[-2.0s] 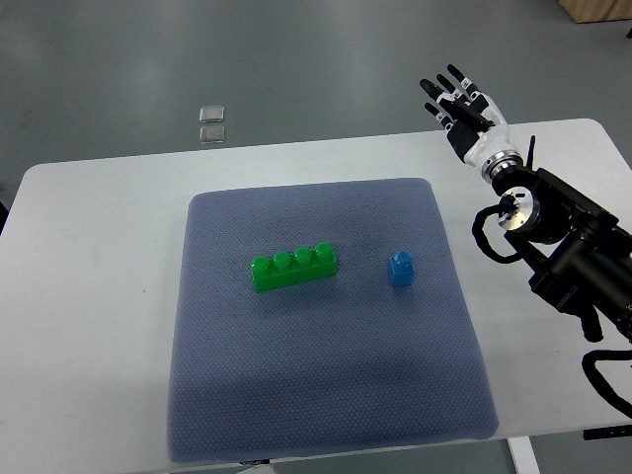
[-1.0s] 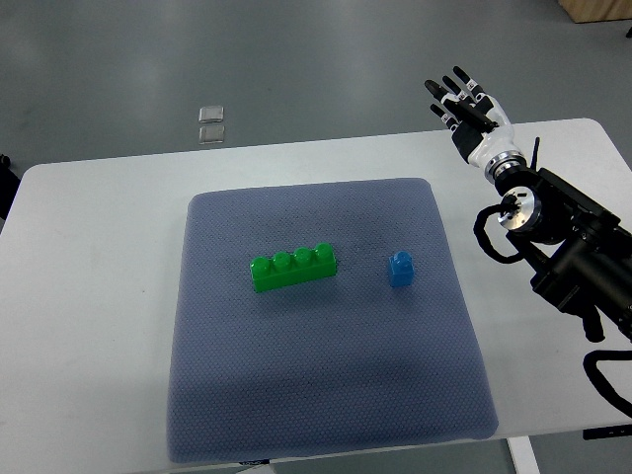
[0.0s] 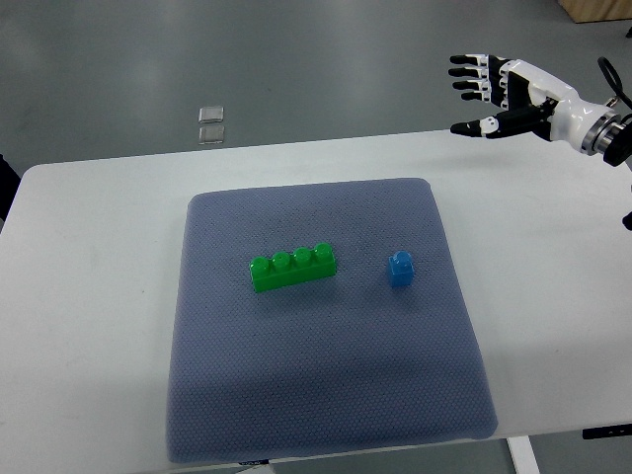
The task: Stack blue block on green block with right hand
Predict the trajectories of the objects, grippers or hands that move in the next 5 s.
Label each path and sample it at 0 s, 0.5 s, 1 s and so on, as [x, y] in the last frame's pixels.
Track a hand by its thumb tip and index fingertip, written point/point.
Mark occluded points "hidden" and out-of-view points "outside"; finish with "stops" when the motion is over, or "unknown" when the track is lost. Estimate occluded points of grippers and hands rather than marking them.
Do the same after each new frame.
right robot hand: [452, 129]/[451, 59] [439, 267]/[389, 208] [424, 282]/[374, 232] [416, 282]/[370, 234] [422, 282]/[381, 233] [412, 287]/[373, 238] [408, 279]/[372, 237] [404, 279]/[373, 248] [401, 277]/[376, 255] [399, 276]/[380, 262] [396, 274]/[381, 264]

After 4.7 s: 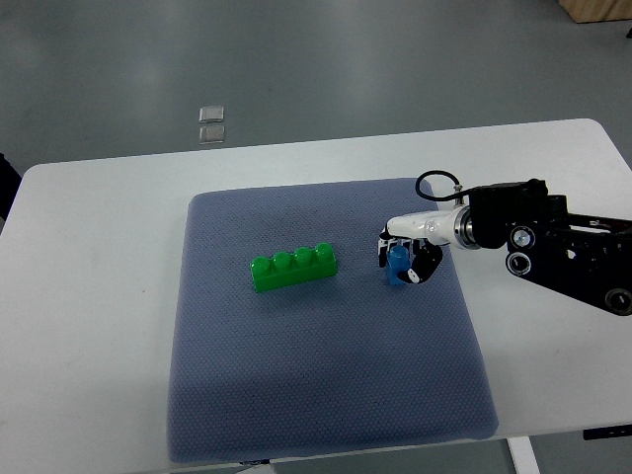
small blue block: [398, 266] [397, 263] [383, 234] [340, 215] [313, 222] [307, 233] [303, 242] [303, 247] [303, 250] [299, 255] [295, 260]
right robot hand: [398, 276]/[381, 265] [394, 273]/[381, 264] [380, 245]/[367, 236] [338, 227]/[323, 218] [311, 234]/[296, 226] [305, 245]/[290, 236] [301, 253]/[286, 245] [301, 258]/[286, 250] [300, 261]/[286, 254] [297, 267]/[283, 259] [293, 273]/[279, 264]

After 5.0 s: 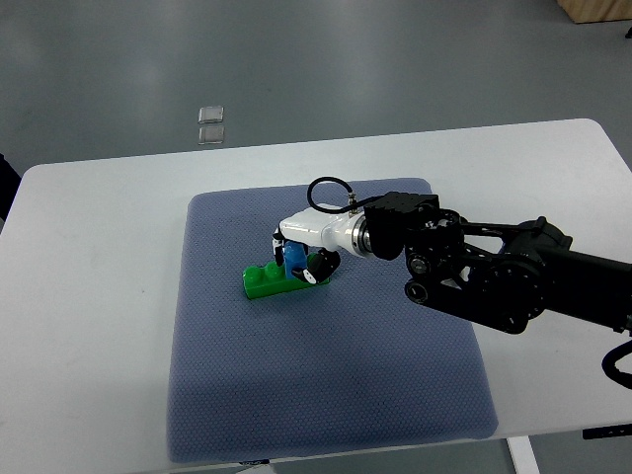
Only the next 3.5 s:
right robot hand: [293, 273]/[279, 264] [297, 278]/[284, 267] [298, 276]/[275, 254] [297, 273]/[262, 237] [303, 256]/[261, 217] [313, 193]/[271, 134] [332, 125]/[330, 56] [363, 90]/[386, 66]

